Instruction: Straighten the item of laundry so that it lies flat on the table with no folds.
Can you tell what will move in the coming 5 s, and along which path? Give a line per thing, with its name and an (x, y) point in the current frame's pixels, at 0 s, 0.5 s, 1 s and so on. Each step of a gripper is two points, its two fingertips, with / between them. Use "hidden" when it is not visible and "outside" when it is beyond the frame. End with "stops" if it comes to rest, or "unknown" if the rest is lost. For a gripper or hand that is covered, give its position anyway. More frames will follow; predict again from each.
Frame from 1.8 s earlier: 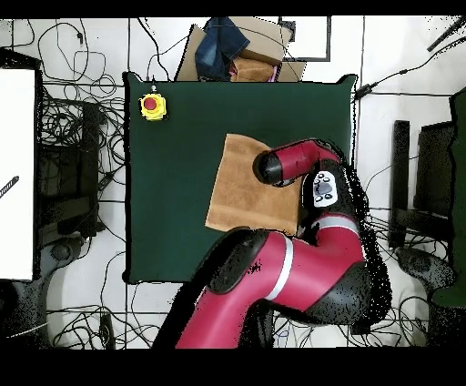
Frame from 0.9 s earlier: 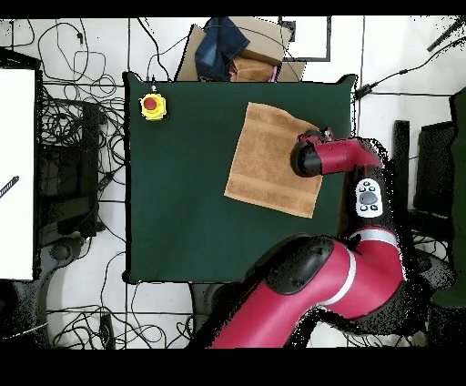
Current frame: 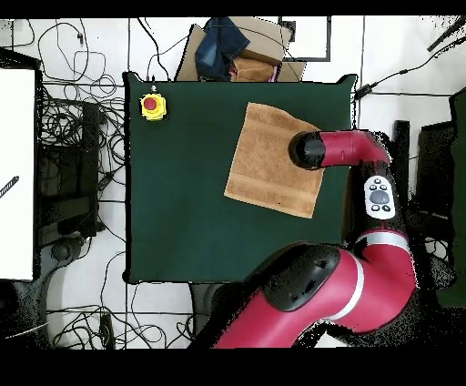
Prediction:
gripper: (309, 144)/(321, 140) (293, 148)/(305, 143) (275, 157)/(286, 152) (270, 161)/(281, 156) (271, 163)/(282, 159) (271, 172)/(282, 168) (270, 178)/(282, 175) (272, 179)/(284, 177) (272, 179)/(283, 177) (271, 180)/(283, 178) (269, 184)/(281, 182)

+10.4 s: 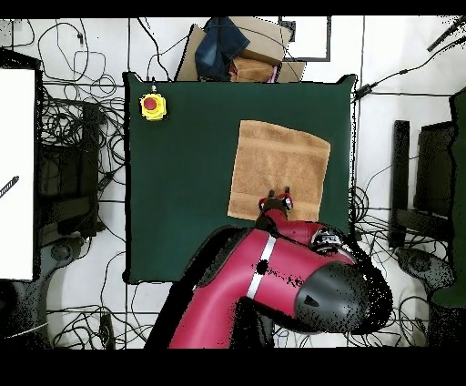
tan towel: (278, 176) (280, 178) (286, 184) (291, 193) (293, 196) (293, 198) (294, 199) (294, 200) (296, 204) (298, 212) (299, 213)
gripper: (272, 191)/(283, 188) (273, 192)/(284, 189) (280, 202)/(291, 199) (287, 210)/(298, 207) (290, 214)/(301, 211) (291, 217)/(302, 214) (291, 218)/(302, 214) (292, 219)/(303, 215) (294, 223)/(304, 220) (296, 232)/(307, 228) (296, 234)/(306, 230)

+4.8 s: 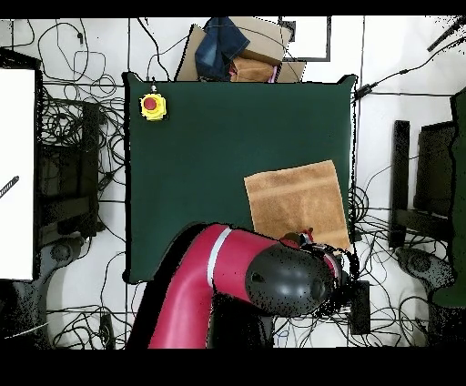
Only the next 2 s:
gripper: (295, 233)/(306, 229) (297, 234)/(307, 230) (295, 233)/(305, 229) (284, 229)/(295, 226) (272, 218)/(284, 214)

